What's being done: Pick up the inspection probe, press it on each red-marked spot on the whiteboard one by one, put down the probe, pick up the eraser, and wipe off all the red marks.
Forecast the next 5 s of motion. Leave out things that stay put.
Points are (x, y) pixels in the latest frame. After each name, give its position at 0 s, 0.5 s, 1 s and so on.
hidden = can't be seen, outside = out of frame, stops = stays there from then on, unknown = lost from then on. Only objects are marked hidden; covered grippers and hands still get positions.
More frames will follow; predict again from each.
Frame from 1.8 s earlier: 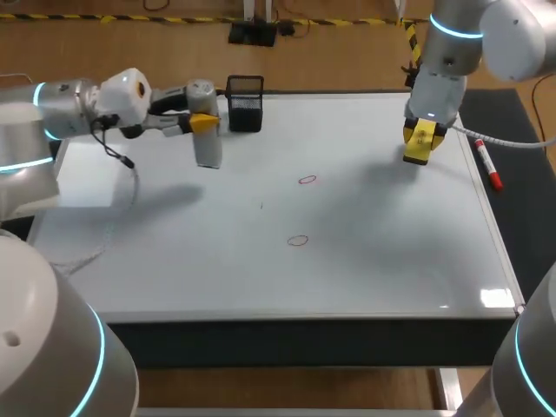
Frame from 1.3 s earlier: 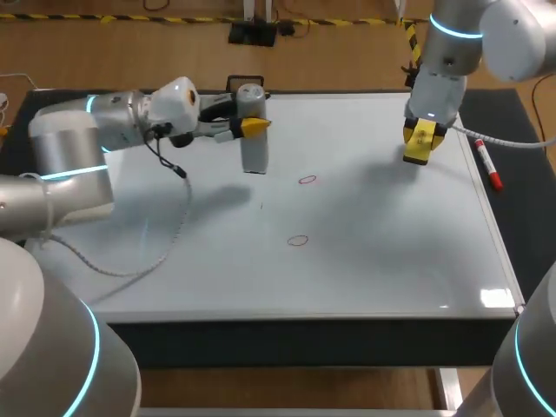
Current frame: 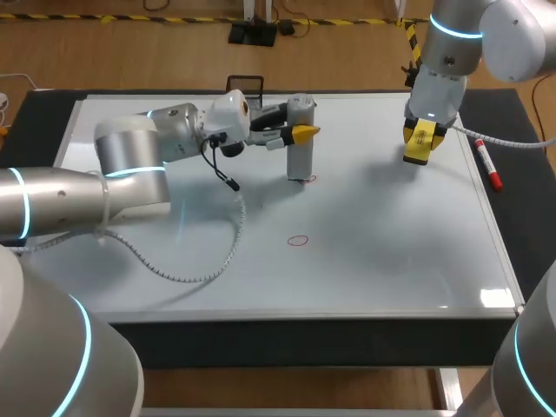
grey inspection probe: (301, 137) (306, 141) (307, 142) (306, 141) (305, 136) (281, 134) (240, 140) (200, 151) (177, 150) stops
yellow whiteboard eraser: (420, 142) (420, 142) (420, 142) (420, 142) (420, 142) (420, 142) (420, 142) (420, 142) (420, 142) (378, 149) (327, 176)
robot's left gripper: (310, 116) (316, 120) (318, 122) (318, 123) (318, 121) (294, 111) (246, 120) (205, 130) (182, 130) stops
robot's right gripper: (422, 142) (422, 142) (422, 142) (422, 142) (422, 142) (422, 142) (422, 142) (422, 142) (421, 142) (377, 150) (328, 177)

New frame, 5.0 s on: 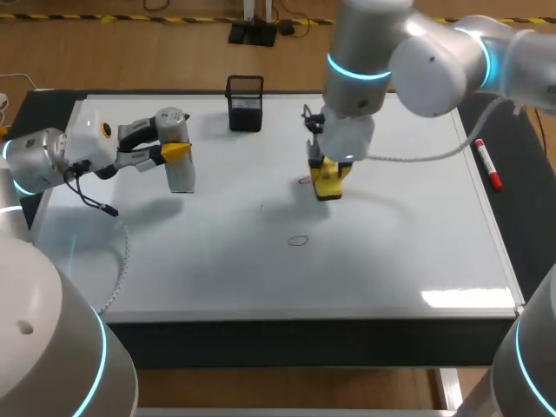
grey inspection probe: (176, 150) (176, 150) (176, 150) (176, 150) (176, 150) (176, 150) (176, 150) (176, 150) (176, 150) (185, 153) (210, 163)
yellow whiteboard eraser: (327, 176) (308, 180) (309, 178) (310, 177) (311, 175) (325, 169) (352, 150) (374, 142) stops
robot's left gripper: (181, 129) (181, 129) (181, 129) (181, 129) (181, 129) (181, 129) (181, 129) (181, 129) (181, 129) (183, 131) (224, 147)
robot's right gripper: (328, 177) (310, 180) (297, 177) (298, 180) (312, 176) (327, 171) (352, 150) (378, 141) stops

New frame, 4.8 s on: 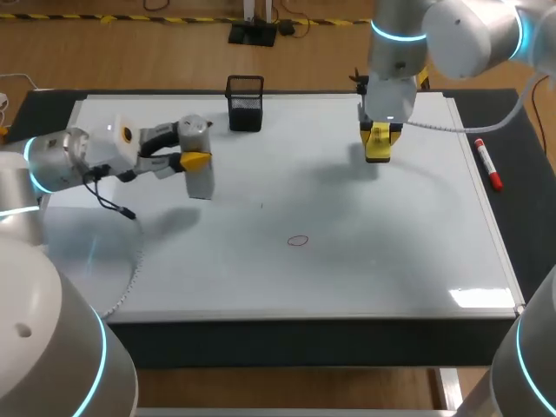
grey inspection probe: (197, 157) (230, 171) (263, 185) (295, 199) (296, 200) (297, 201) (297, 201) (293, 196) (273, 187) (242, 181) (211, 175)
robot's left gripper: (202, 137) (261, 159) (299, 171) (306, 180) (311, 185) (311, 187) (310, 187) (311, 182) (281, 168) (237, 159) (205, 153)

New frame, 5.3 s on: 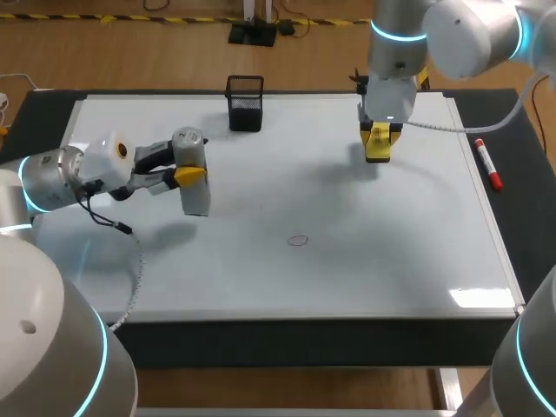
yellow whiteboard eraser: (378, 141) (365, 149) (348, 162) (322, 197) (304, 221) (289, 229) (279, 231) (292, 228) (314, 226) (325, 212) (335, 195)
robot's right gripper: (380, 141) (376, 142) (350, 162) (324, 201) (307, 223) (291, 229) (279, 233) (294, 231) (315, 228) (326, 213) (337, 197)

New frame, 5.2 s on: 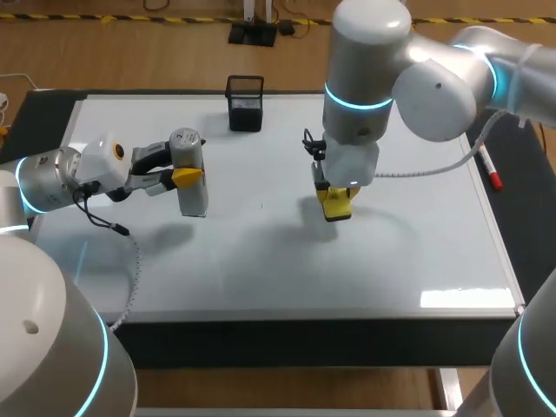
yellow whiteboard eraser: (335, 195) (334, 175) (331, 157) (327, 146) stops
robot's right gripper: (337, 197) (340, 183) (331, 156) (329, 144) (329, 141) (329, 143) (331, 135) (357, 122) (379, 112) (391, 99) (390, 99)

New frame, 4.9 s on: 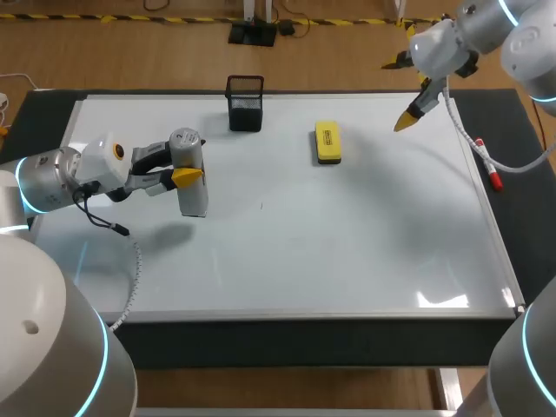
grey inspection probe: (189, 172) (185, 154) (189, 100) (210, 62) (228, 49) (234, 49) (240, 50) (243, 53) (244, 62) (244, 71) (245, 76)
robot's left gripper: (196, 154) (190, 144) (193, 80) (217, 37) (239, 26) (245, 27) (249, 29) (252, 34) (251, 43) (250, 52) (254, 58)

